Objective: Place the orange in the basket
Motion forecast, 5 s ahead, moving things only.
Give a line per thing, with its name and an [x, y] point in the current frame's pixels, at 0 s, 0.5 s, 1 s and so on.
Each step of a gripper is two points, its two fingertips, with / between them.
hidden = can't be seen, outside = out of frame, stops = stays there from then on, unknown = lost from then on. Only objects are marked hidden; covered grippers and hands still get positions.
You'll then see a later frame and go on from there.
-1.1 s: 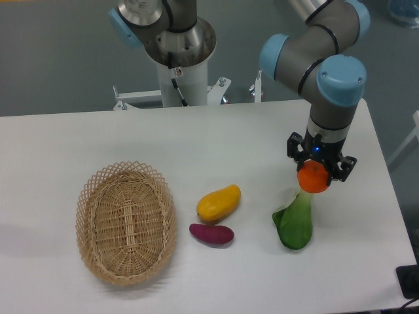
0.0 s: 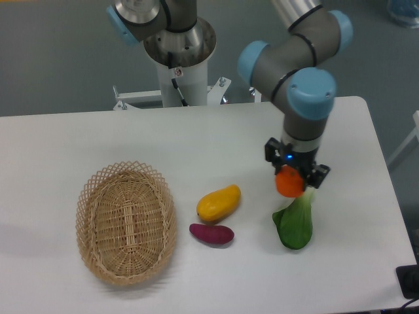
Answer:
orange: [290, 182] [241, 194] [202, 202] [166, 210] [135, 210] [110, 209] [110, 214] stops
gripper: [303, 186]/[285, 176] [254, 196]/[236, 186] [210, 205]/[193, 194] [174, 215]/[157, 203] [148, 214]/[133, 201] [118, 213]/[102, 197] [124, 217]/[100, 193] [186, 217]/[155, 197] [261, 207]/[225, 190] [315, 197]/[280, 179] [338, 203]/[302, 185]

